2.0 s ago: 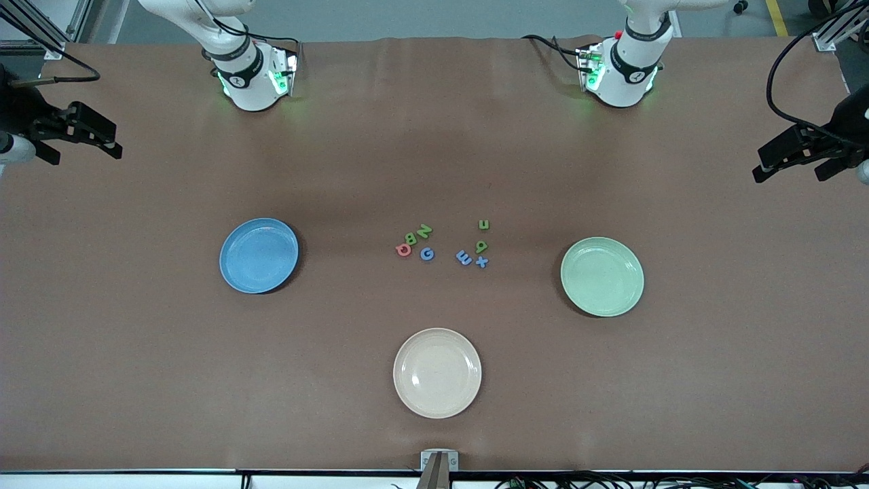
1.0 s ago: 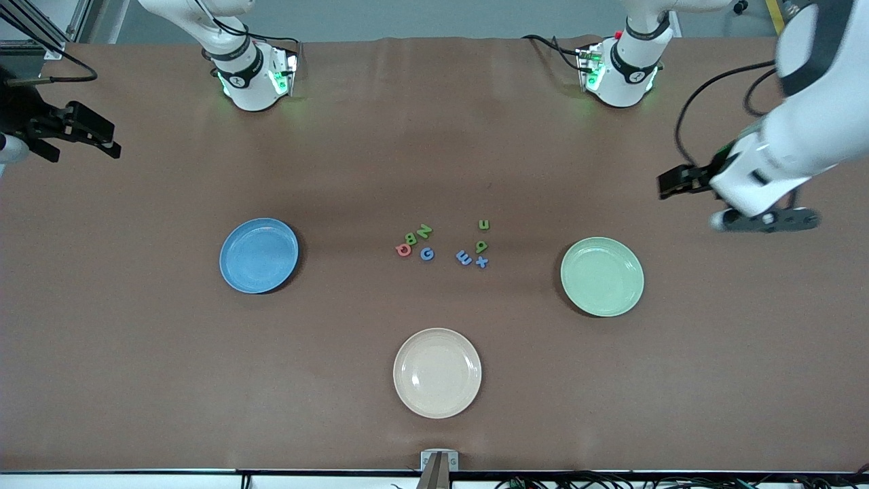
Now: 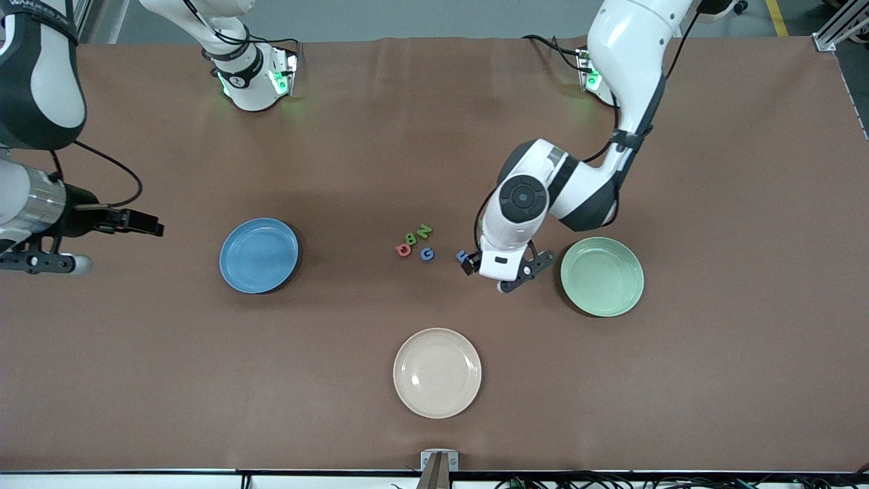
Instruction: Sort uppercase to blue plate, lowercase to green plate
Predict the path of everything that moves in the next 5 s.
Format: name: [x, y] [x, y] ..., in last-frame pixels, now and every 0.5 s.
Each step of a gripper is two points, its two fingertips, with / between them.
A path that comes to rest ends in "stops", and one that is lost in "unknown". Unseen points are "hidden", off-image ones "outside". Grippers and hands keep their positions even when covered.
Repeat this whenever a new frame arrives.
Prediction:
red letter Q: [403, 250] [403, 250] [403, 250] [403, 250] [403, 250] hidden hidden hidden hidden hidden [382, 265]
robot's left gripper: [475, 268]/[505, 247] [472, 277]/[488, 246] [460, 280]/[474, 256] [452, 272]/[467, 249] [454, 270]/[469, 247] [456, 267]/[467, 250] [459, 263]/[464, 255] [477, 250]/[483, 242] [552, 254]/[560, 246] [583, 262]/[592, 255] [592, 262]/[601, 256]
robot's right gripper: [120, 230]/[164, 232] [234, 237]/[270, 254] [333, 240]/[360, 265] [370, 246]/[394, 270] [375, 248]/[397, 272] [384, 242]/[406, 264] [390, 245]/[406, 262] [395, 247]/[408, 259] [398, 249]/[407, 258] [365, 267]/[375, 275] [309, 274]/[309, 274]

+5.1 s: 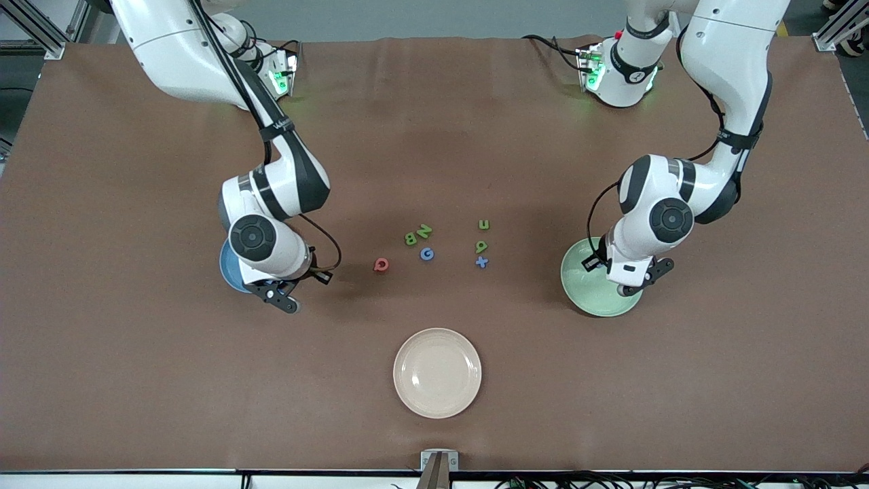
red letter Q: [382, 265] [382, 265] hidden hidden hidden hidden hidden hidden [266, 265] stops
robot's left gripper: [592, 262]/[600, 256] [589, 261]/[597, 256] [577, 266]/[601, 251] [510, 260]/[544, 245] [468, 249]/[502, 239] [464, 259]/[497, 251] [468, 265]/[499, 257] [472, 266]/[491, 262] [475, 266]/[487, 264] [492, 269]/[504, 266] [536, 272]/[549, 270]
robot's right gripper: [315, 271]/[315, 272] [350, 266]/[362, 274] [366, 257]/[394, 274] [373, 260]/[389, 271] [375, 262]/[386, 269] [355, 261]/[366, 267] [262, 264]/[276, 268] [255, 250]/[270, 254] [283, 238]/[316, 253] [366, 228]/[392, 250] [395, 230]/[416, 253]

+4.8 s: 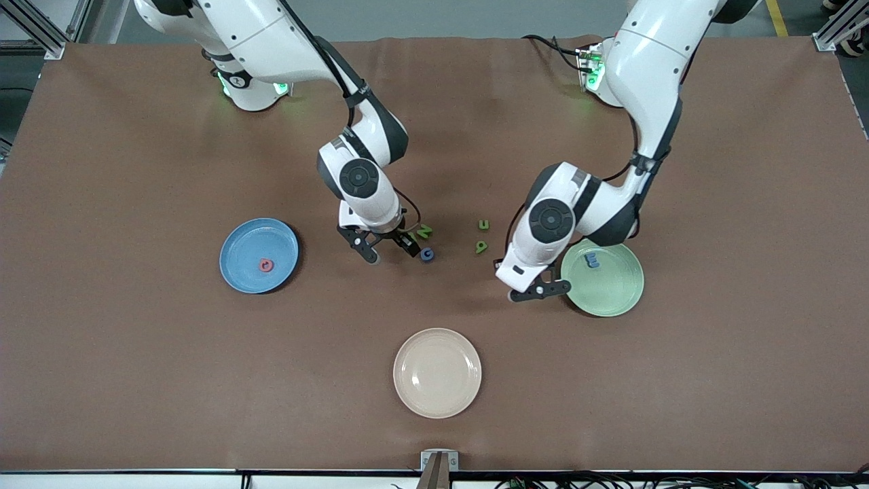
green letter B: hidden hidden [410, 239] [410, 239] [410, 239] hidden hidden hidden hidden [267, 239] [267, 239]
robot's left gripper: [514, 272]/[527, 270] [565, 272]/[579, 272] [602, 274]/[616, 274] [607, 268]/[620, 268] [592, 265]/[629, 265] [533, 255]/[569, 246] [485, 265]/[514, 245] [470, 270]/[497, 250] [467, 260]/[493, 241] [470, 257]/[488, 244] [474, 254]/[485, 246]
robot's right gripper: [388, 228]/[411, 250] [397, 229]/[417, 252] [401, 228]/[417, 246] [406, 232]/[414, 242] [394, 236]/[402, 245] [315, 250]/[327, 257] [260, 246]/[272, 251] [255, 238]/[276, 246] [283, 235]/[314, 251] [347, 233]/[375, 254] [392, 240]/[415, 265]

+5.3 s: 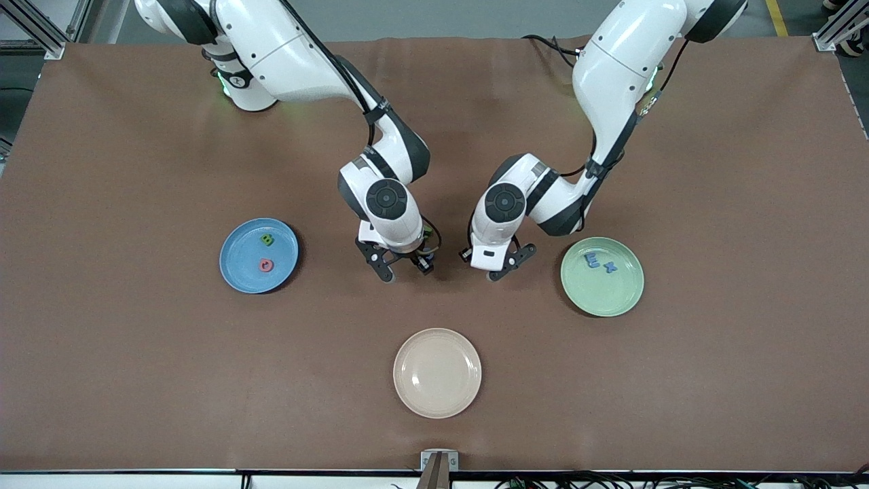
blue letter G: [426, 254] [426, 254] [426, 254] [426, 254] [426, 254] hidden hidden hidden hidden [257, 251] [257, 251]
robot's left gripper: [476, 255]/[486, 248] [517, 261]/[529, 255] [576, 273]/[590, 270] [588, 282]/[602, 282] [584, 282]/[599, 282] [563, 269]/[600, 269] [514, 246]/[549, 235] [475, 232]/[508, 223] [471, 229]/[498, 223] [469, 230]/[493, 225] [473, 229]/[490, 226]
robot's right gripper: [408, 248]/[424, 267] [421, 246]/[436, 265] [421, 244]/[437, 263] [420, 247]/[433, 262] [423, 250]/[431, 259] [395, 247]/[404, 256] [308, 244]/[320, 250] [252, 231]/[265, 236] [236, 231]/[262, 240] [292, 221]/[323, 240] [375, 222]/[401, 244]

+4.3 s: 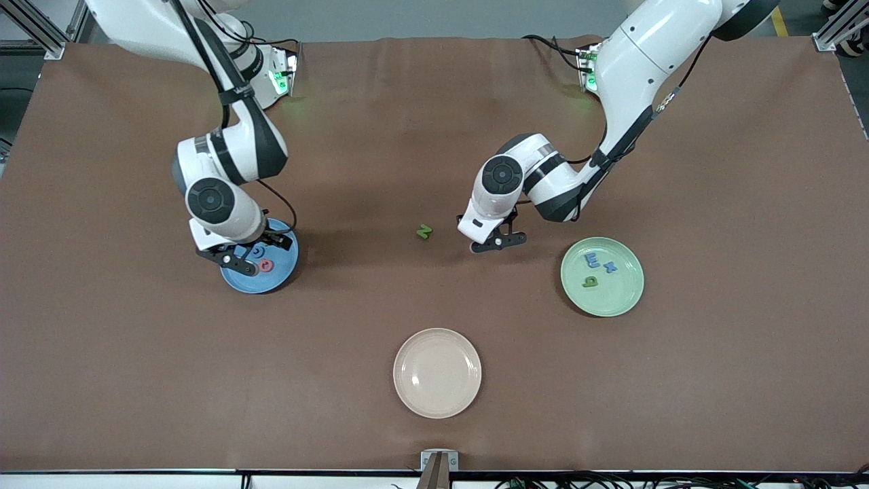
robot's left gripper: [471, 229]/[496, 224] [472, 230]/[491, 226] [475, 229]/[488, 226] [480, 232]/[490, 230] [524, 251]/[534, 250] [593, 280]/[604, 279] [624, 298]/[635, 298] [614, 296]/[624, 296] [610, 298]/[630, 298] [619, 300]/[660, 298] [668, 283]/[715, 279]
robot's right gripper: [249, 229]/[283, 243] [346, 218]/[374, 240] [399, 223]/[423, 245] [405, 223]/[425, 248] [407, 218]/[430, 240] [404, 221]/[428, 241] [410, 225]/[429, 240] [414, 226]/[430, 238] [419, 227]/[429, 235] [381, 247]/[392, 253] [297, 259]/[310, 263]

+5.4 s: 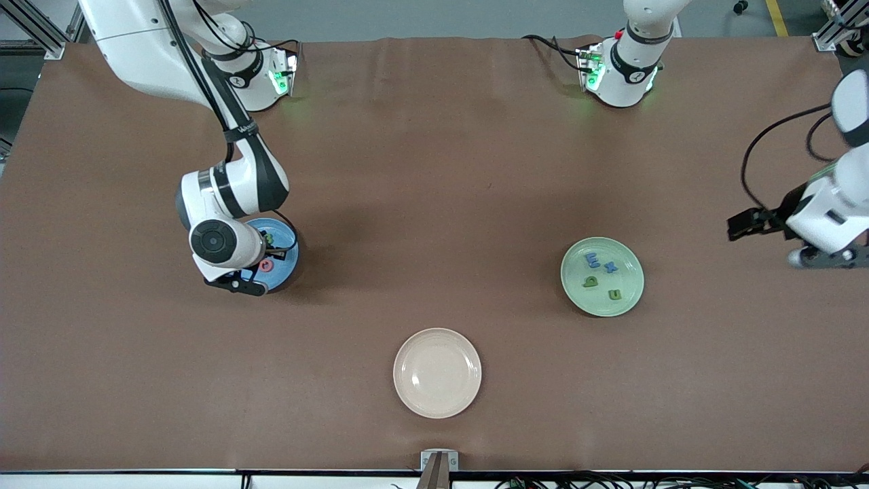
robot's left gripper: [732, 237]/[784, 235] [819, 188]/outside [820, 175]/outside [803, 176]/[866, 173] [798, 173]/[858, 170] [782, 152]/[840, 150] [779, 155]/[837, 153] [778, 157]/[836, 156] [781, 158]/[839, 157] [786, 156]/[847, 156] [785, 155]/[846, 153]
robot's right gripper: [257, 248]/[270, 251] [243, 237]/[278, 246] [201, 230]/[245, 237] [126, 233]/[173, 237] [90, 204]/[142, 207] [49, 206]/[106, 205] [49, 187]/[106, 185] [50, 169]/[106, 167] [37, 159]/[95, 158] stops

